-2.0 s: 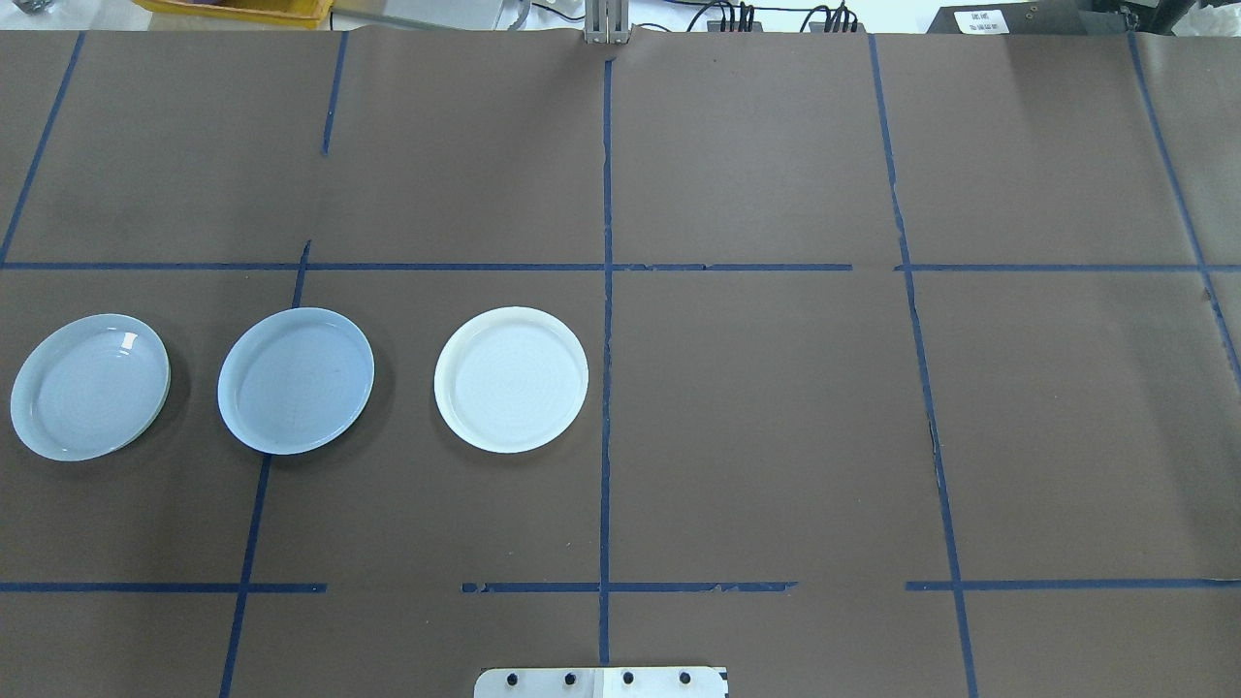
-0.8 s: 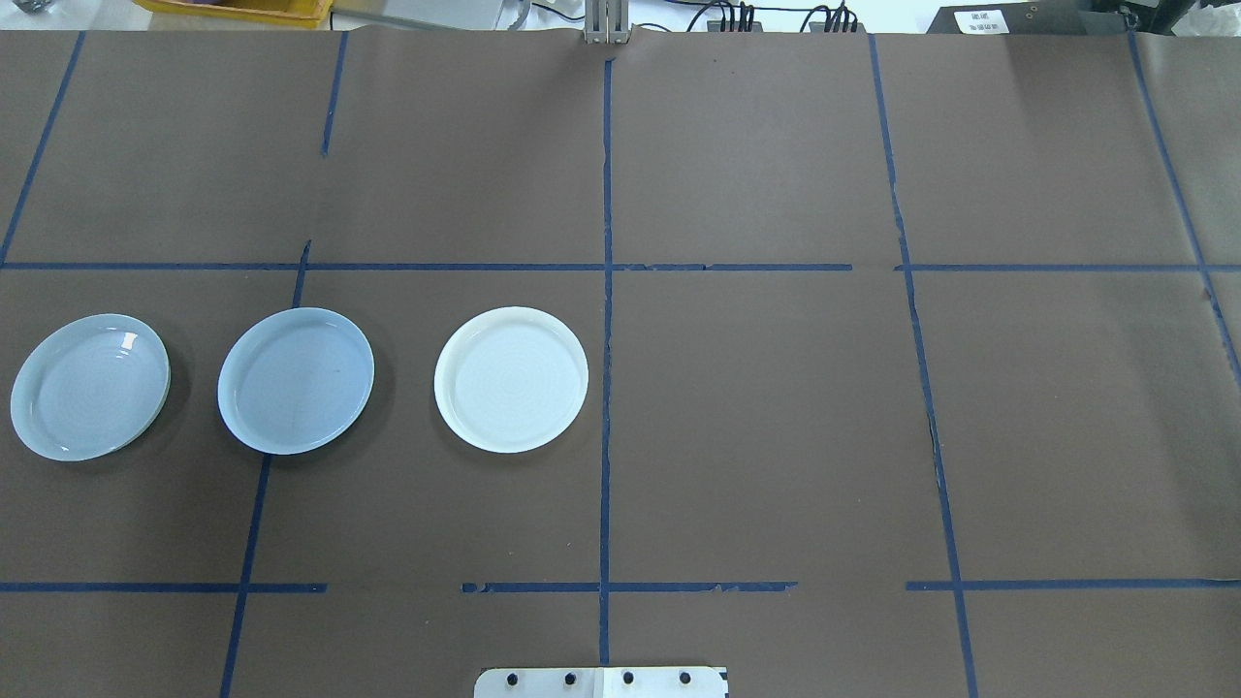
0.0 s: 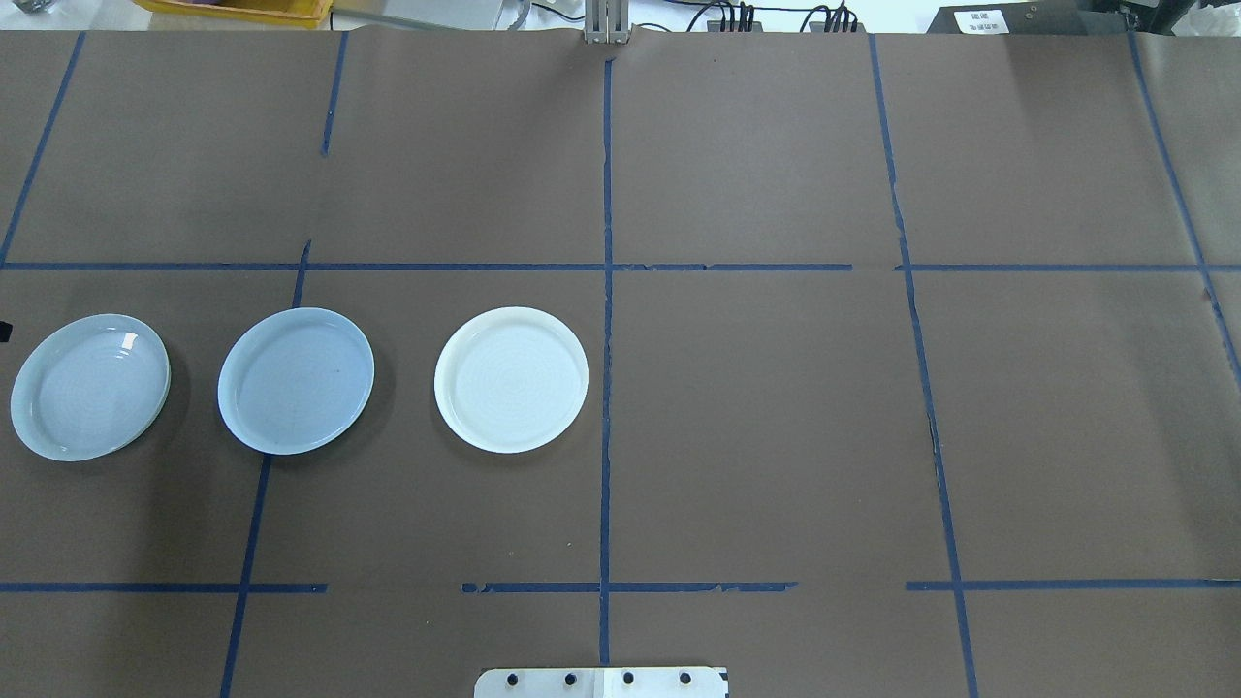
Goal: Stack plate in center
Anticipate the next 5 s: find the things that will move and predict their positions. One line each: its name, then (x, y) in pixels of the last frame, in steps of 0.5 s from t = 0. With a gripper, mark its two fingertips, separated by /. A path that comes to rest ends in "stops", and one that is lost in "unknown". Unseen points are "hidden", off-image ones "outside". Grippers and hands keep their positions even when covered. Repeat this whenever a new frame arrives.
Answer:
light blue plate: (89, 386) (89, 386) (89, 386) (89, 386) (91, 379) (87, 363) (71, 337) (135, 314) (242, 349) (285, 369) (299, 379)
black gripper: (10, 334)/(0, 357) (49, 367)/(0, 387) (57, 376)/(9, 391) (44, 378)/(23, 386) (35, 370)/(27, 375) (23, 355)/(15, 361) (3, 327)/(1, 333) (64, 320)/(56, 326) (173, 359)/(165, 363) (215, 371)/(206, 376) (233, 362)/(200, 374)

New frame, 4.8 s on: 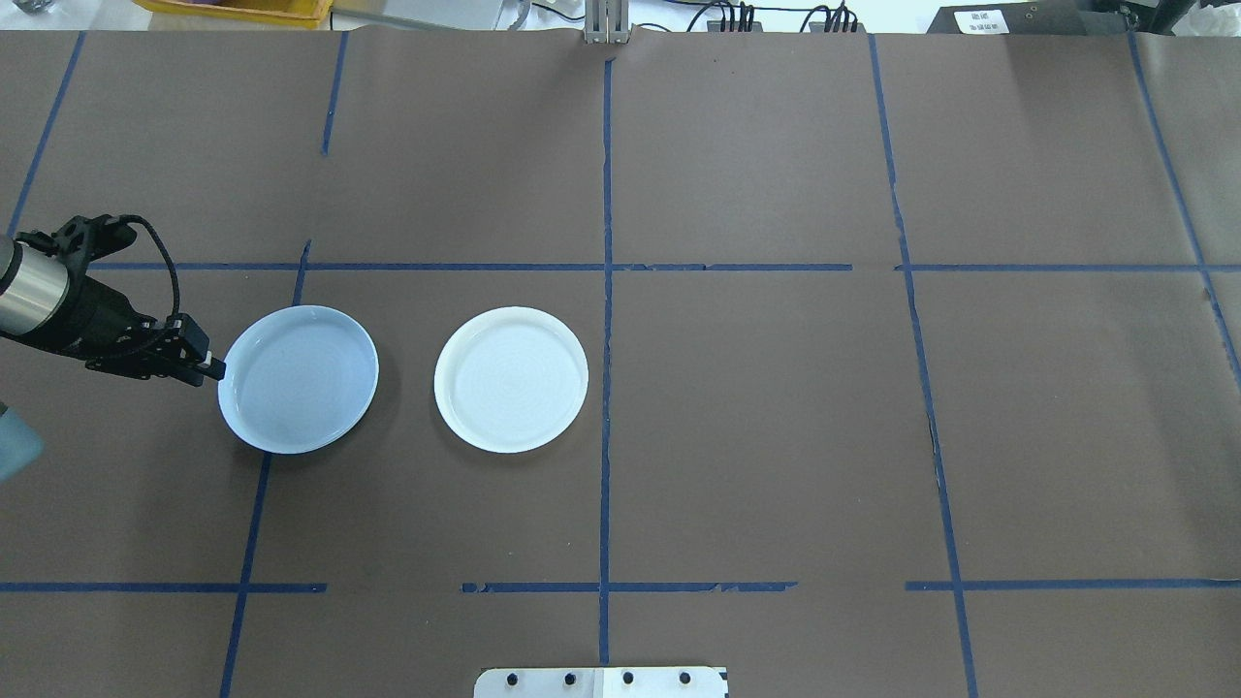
white plate: (510, 380) (510, 380) (510, 380) (510, 380) (510, 380) (510, 380) (511, 379) (508, 369) (468, 328) (381, 338) (310, 353)
black gripper: (225, 368)/(213, 376) (241, 356)/(187, 373) (328, 353)/(274, 370) (413, 358)/(364, 374) (466, 382)/(420, 391) (478, 392)/(433, 400) (469, 396)/(443, 401) (448, 386)/(440, 390) (396, 337)/(389, 341) (310, 340)/(302, 344) (240, 347)/(232, 352)

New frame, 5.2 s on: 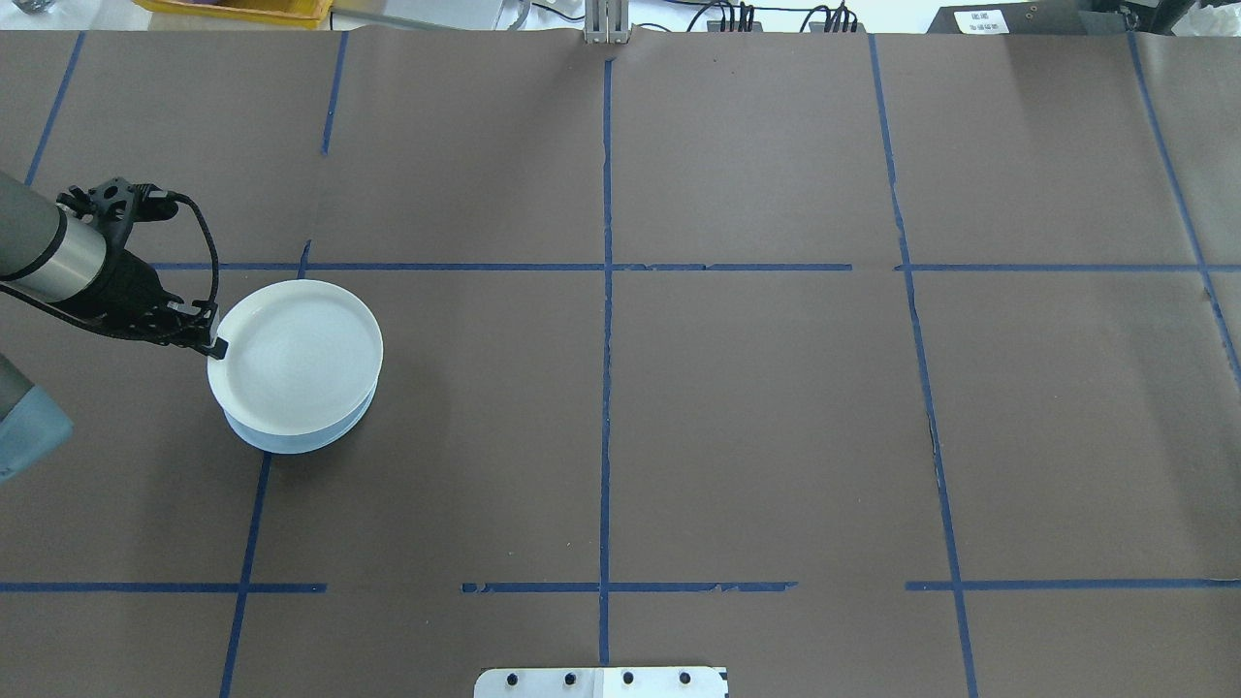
black gripper: (225, 349)/(217, 355) (213, 350)/(200, 355) (214, 334)/(169, 338) (113, 240)/(65, 244) (16, 211)/(0, 221) outside outside outside outside outside outside

